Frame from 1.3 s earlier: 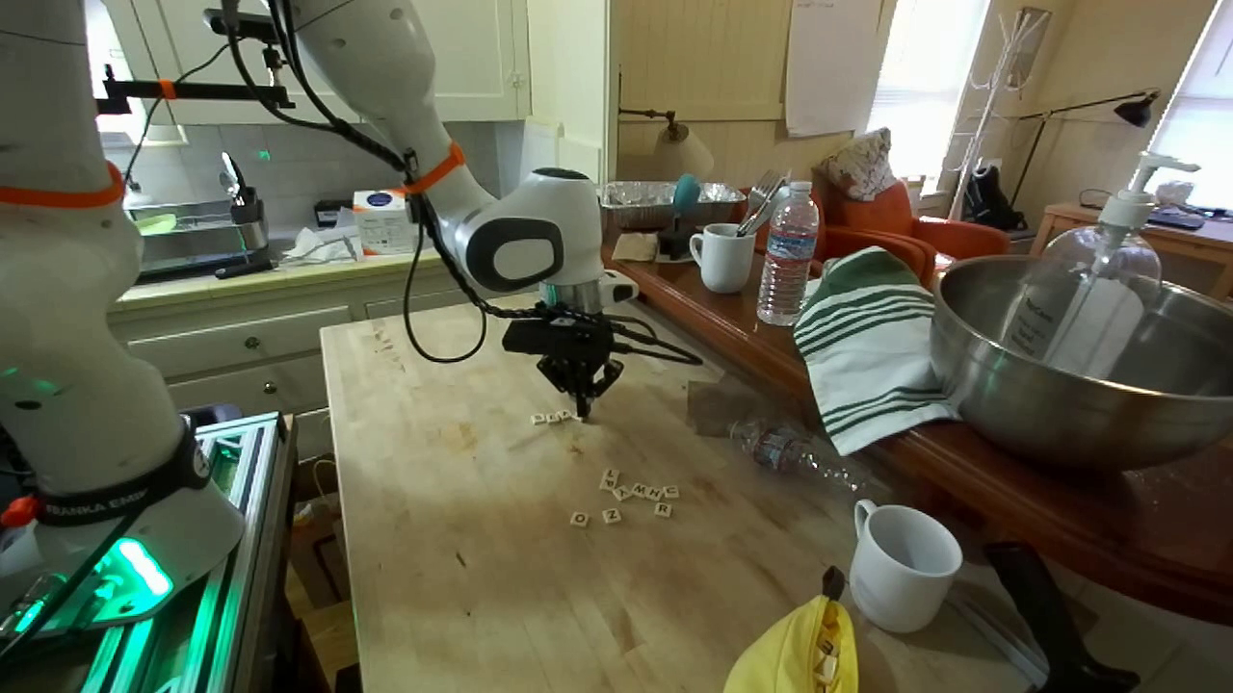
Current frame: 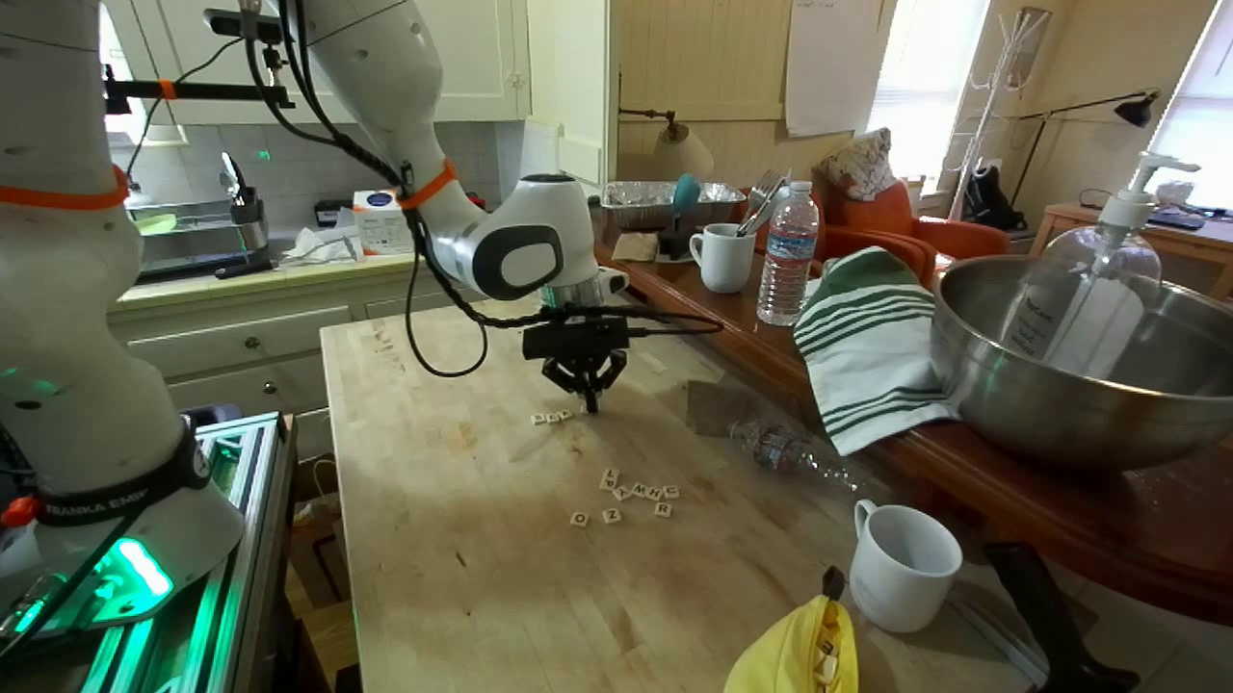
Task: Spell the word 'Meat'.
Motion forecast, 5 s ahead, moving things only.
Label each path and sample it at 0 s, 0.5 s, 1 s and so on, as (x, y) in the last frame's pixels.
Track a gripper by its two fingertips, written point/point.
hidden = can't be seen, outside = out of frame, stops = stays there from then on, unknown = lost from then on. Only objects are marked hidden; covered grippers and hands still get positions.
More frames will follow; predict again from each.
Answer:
gripper: (594, 409)/(594, 409) (593, 406)/(592, 406) (591, 406)/(590, 406) (584, 408)/(584, 408) (580, 411)/(580, 411) (581, 411)/(581, 411) (585, 404)/(585, 404) (581, 395)/(570, 398) (578, 380)/(534, 386) (576, 369)/(517, 375) (565, 370)/(505, 374)

